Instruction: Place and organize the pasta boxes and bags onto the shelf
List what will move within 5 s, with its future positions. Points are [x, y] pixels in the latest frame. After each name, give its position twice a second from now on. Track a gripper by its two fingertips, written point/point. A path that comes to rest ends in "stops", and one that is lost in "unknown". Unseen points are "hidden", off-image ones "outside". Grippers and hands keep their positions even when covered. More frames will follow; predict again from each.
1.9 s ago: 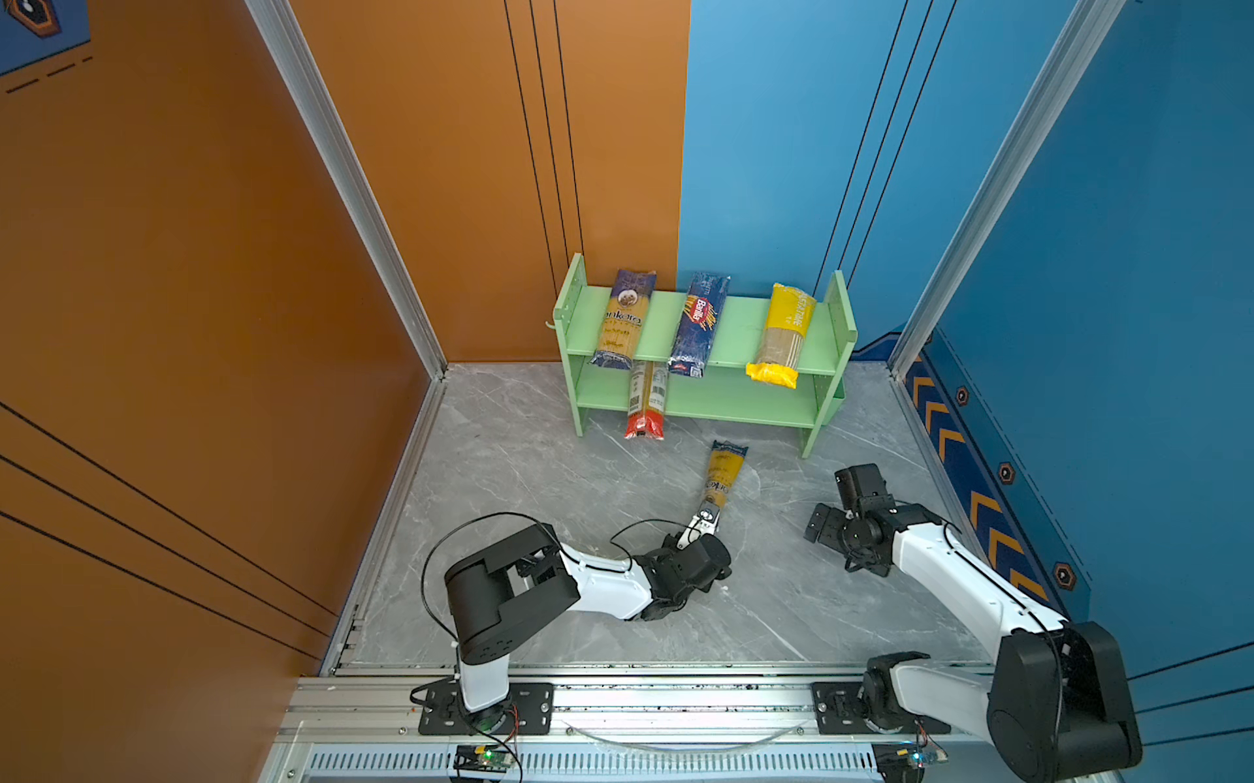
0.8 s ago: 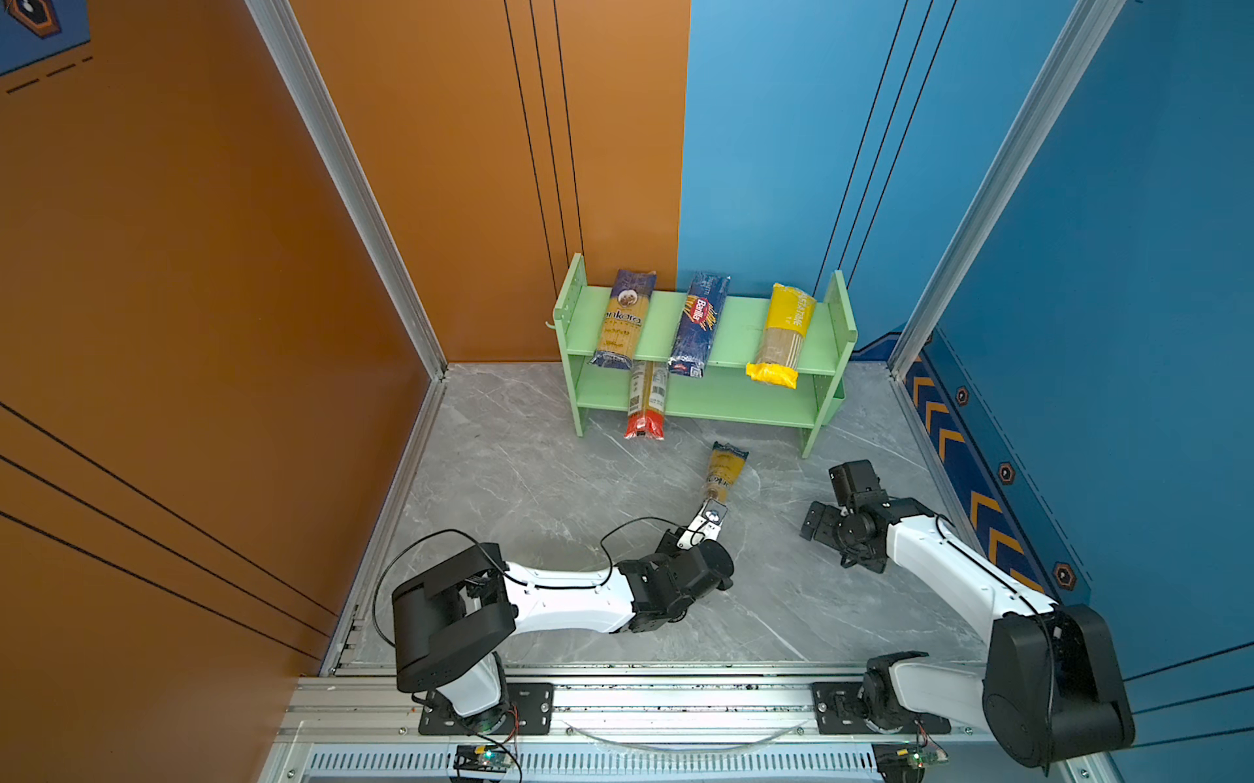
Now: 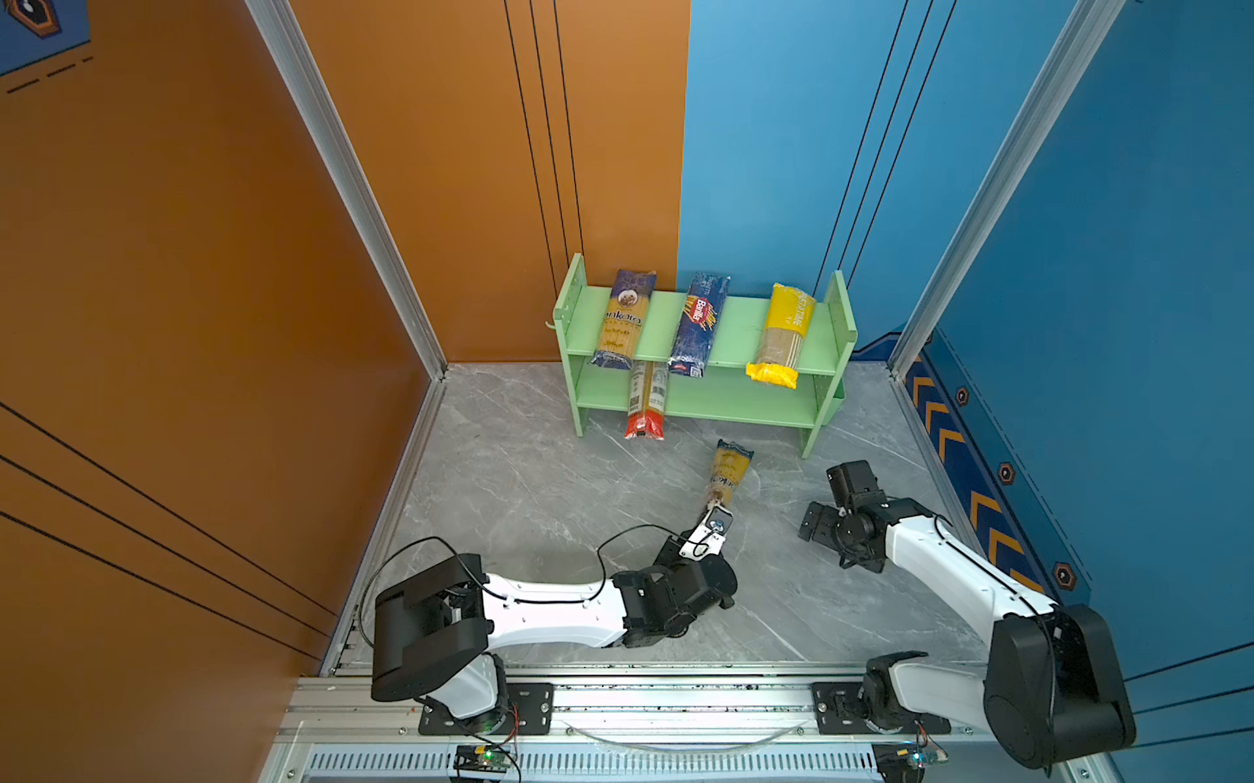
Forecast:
yellow and navy spaghetti bag: [719, 491] [717, 495] [717, 498] [714, 501] [707, 507] [709, 503] [719, 495] [719, 475] [718, 447] [716, 422] [719, 413]
robot's left gripper: [698, 529]/[712, 538] [695, 532]/[710, 541] [695, 532]/[709, 541] [693, 534]/[707, 543] [686, 540]/[700, 549] [689, 539]/[703, 548] [692, 539]/[707, 549] [691, 525]/[707, 534] [697, 493]/[712, 500] [703, 470]/[717, 475] [706, 459]/[720, 465]

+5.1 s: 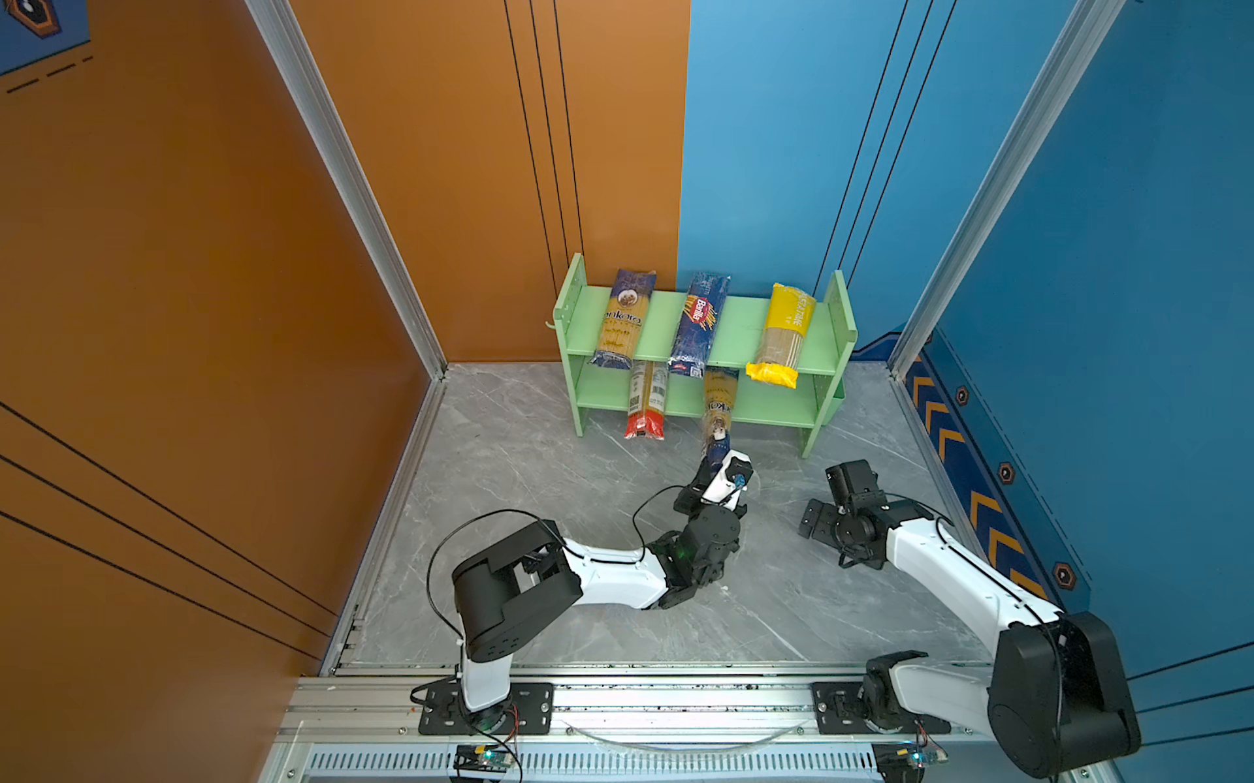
robot's left gripper: [707, 457]/[721, 462] [716, 447]/[730, 452] [714, 437]/[727, 442] [719, 437]/[732, 442] [719, 429]/[733, 434] [713, 421]/[726, 425] [714, 419]/[727, 423] [715, 418]/[730, 423] [712, 407]/[745, 415] [708, 408]/[749, 418] [701, 418]/[743, 430]

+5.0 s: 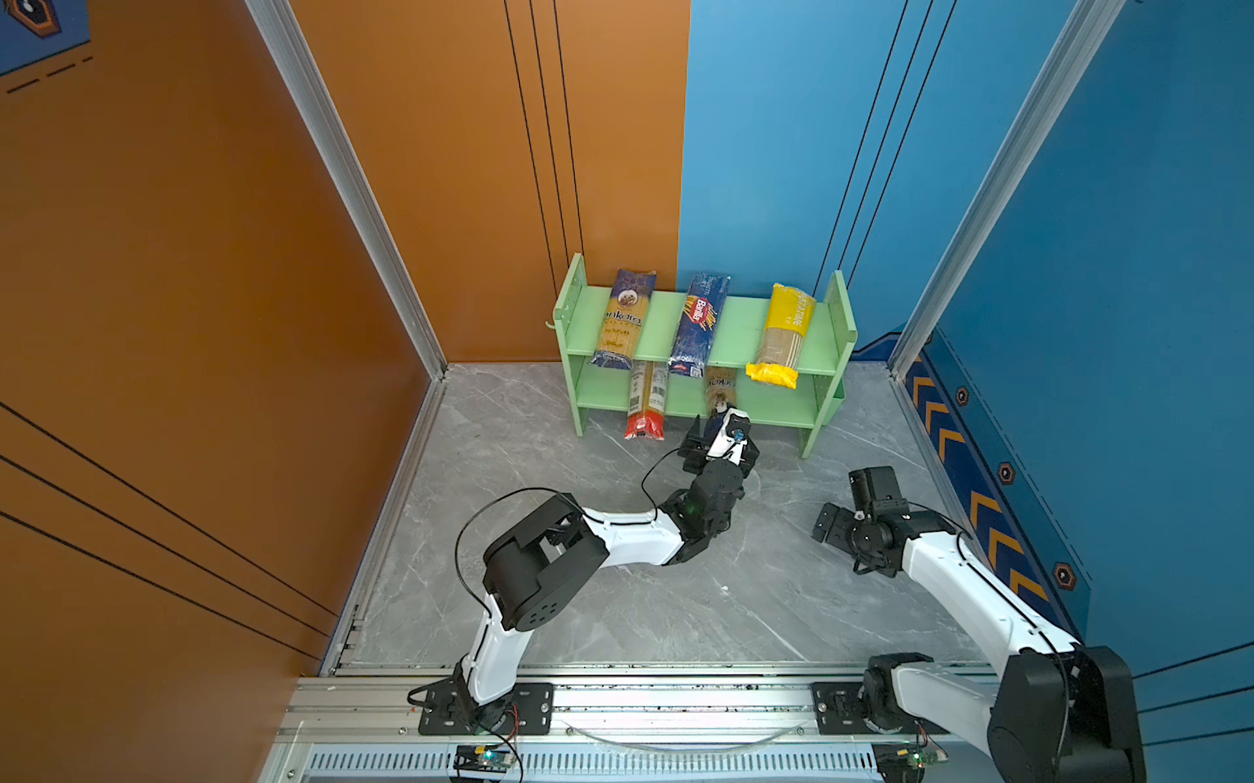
robot's left gripper: [701, 418]/[743, 430] [673, 438]/[721, 455] [635, 466]/[686, 484] [586, 482]/[638, 493] [528, 465]/[580, 467] [505, 456]/[556, 458] [494, 458]/[543, 457] [490, 462]/[539, 461] [493, 465]/[541, 464] [493, 473]/[541, 472] [484, 472]/[532, 468]
robot's right gripper: [820, 529]/[868, 553] [811, 521]/[859, 544] [802, 523]/[849, 544] [793, 523]/[841, 536] [792, 497]/[840, 503] [793, 474]/[840, 474] [791, 470]/[837, 468] [795, 469]/[840, 467] [796, 466]/[840, 464] [802, 471]/[847, 470] [804, 467]/[850, 467]

